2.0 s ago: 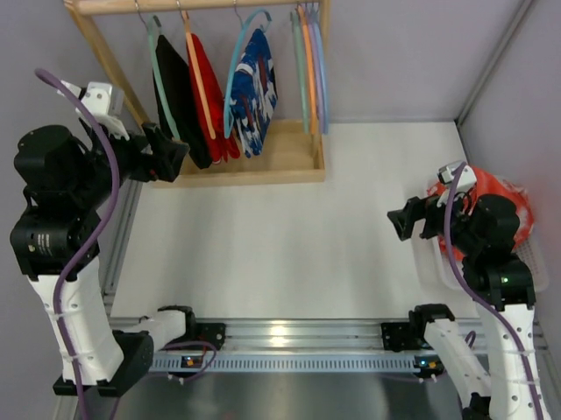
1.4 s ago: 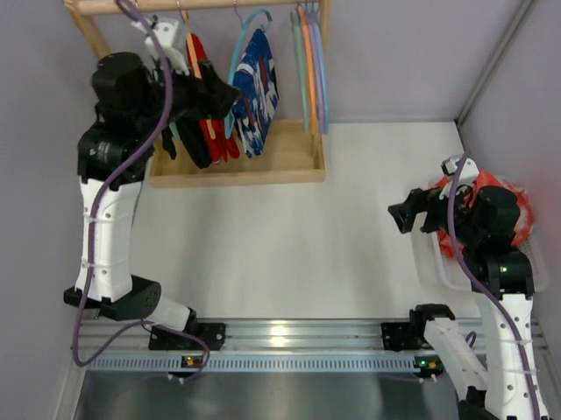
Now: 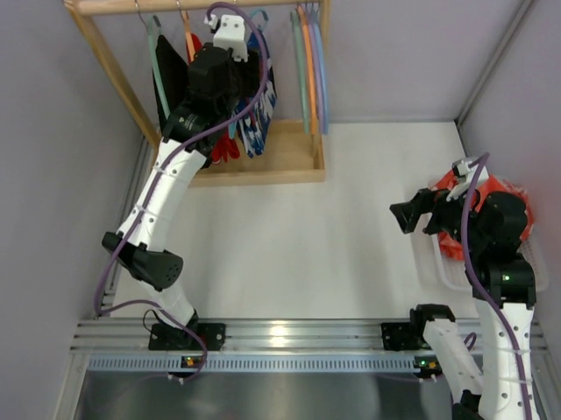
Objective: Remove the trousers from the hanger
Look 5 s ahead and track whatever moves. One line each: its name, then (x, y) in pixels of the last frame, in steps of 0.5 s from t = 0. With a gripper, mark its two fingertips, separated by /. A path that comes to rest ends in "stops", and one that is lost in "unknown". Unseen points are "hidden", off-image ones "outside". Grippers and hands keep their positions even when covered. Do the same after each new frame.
blue patterned trousers: (253, 94) (254, 88) (255, 89) (253, 86) (248, 106) (247, 143) (247, 164) (242, 166) (242, 166) (241, 165) (242, 161)
turquoise plastic hanger: (245, 64) (246, 61) (246, 60) (244, 59) (234, 76) (235, 112) (235, 134) (231, 136) (232, 137) (232, 135) (232, 131)
robot's left gripper: (229, 68)/(253, 72) (233, 68)/(249, 70) (239, 69)/(243, 69) (234, 61)/(239, 61) (221, 80)/(226, 80) (220, 115)/(225, 116) (226, 136)/(230, 136) (225, 137)/(229, 137) (228, 138)/(231, 138) (228, 136)/(232, 136) (229, 134)/(233, 133)
robot's right gripper: (392, 205)/(422, 201) (391, 206)/(421, 201) (391, 206)/(421, 202) (391, 206)/(421, 202) (386, 199)/(414, 194) (380, 181)/(406, 169) (311, 184)/(335, 160) (240, 205)/(261, 171) (224, 198)/(244, 171) (238, 176)/(250, 164) (242, 170)/(243, 169)

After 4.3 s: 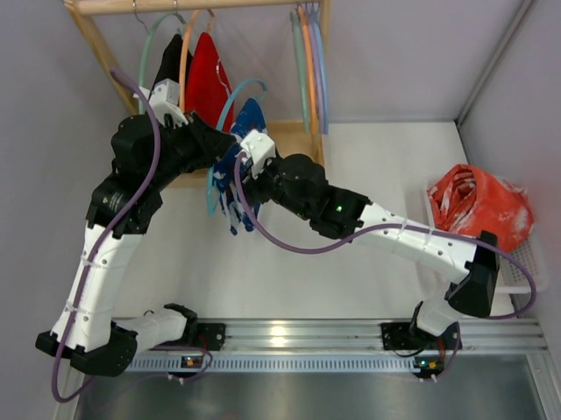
blue patterned trousers: (241, 166) (242, 162) (243, 158) (253, 161) (264, 165) (270, 151) (270, 147) (330, 119) (414, 121) (509, 229) (526, 259)
turquoise plastic hanger: (232, 136) (232, 133) (232, 129) (237, 129) (248, 131) (251, 146) (248, 172) (250, 194) (254, 207) (257, 204) (257, 202)
robot's left gripper: (228, 138)/(232, 138) (229, 134)/(233, 134) (229, 131)/(233, 131) (231, 134)/(234, 133) (237, 140)/(241, 139) (239, 153)/(243, 152) (236, 176)/(240, 176) (232, 213)/(235, 213) (236, 211)/(239, 211) (238, 207)/(241, 207) (239, 205)/(242, 205)
robot's right gripper: (234, 181)/(251, 163) (239, 173)/(247, 166) (244, 163)/(244, 163) (252, 148)/(252, 148) (261, 137)/(261, 137) (265, 110)/(265, 110) (259, 112)/(259, 112) (307, 45)/(307, 45) (502, 4)/(502, 4) outside outside

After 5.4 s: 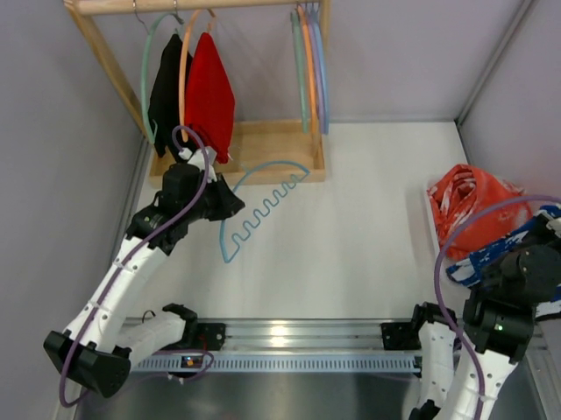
blue patterned trousers: (517, 261) (498, 239) (480, 216) stops
turquoise plastic hanger: (257, 200) (256, 192) (255, 183) (250, 138) (247, 90) (252, 70) (260, 63) (269, 63) (277, 63) (283, 66) (285, 68)
robot's left gripper: (238, 205)/(241, 205) (238, 204)/(242, 204) (232, 189)/(236, 189) (220, 144)/(224, 145) (221, 97)/(226, 97) (241, 78)/(245, 80) (236, 62)/(241, 63) (252, 66)/(256, 68) (261, 65)/(265, 67) (269, 65)/(281, 70) (264, 79)/(286, 90)
robot's right gripper: outside (517, 171)/(518, 171) (478, 176)/(482, 177) (459, 173)/(497, 180) (471, 162)/(513, 168) (478, 164)/(524, 173) (479, 165)/(525, 175) (476, 169)/(522, 179) (473, 173)/(518, 182) stops

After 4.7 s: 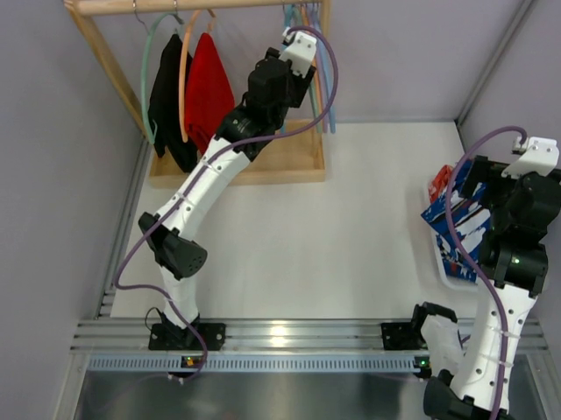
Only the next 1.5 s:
robot's left gripper: (274, 71)/(294, 81) (246, 83)/(275, 95) (195, 135)/(231, 143) (186, 191)/(218, 208)
robot's right gripper: (474, 174)/(519, 183) (472, 174)/(517, 184) (454, 170)/(495, 174) (409, 178)/(443, 174)

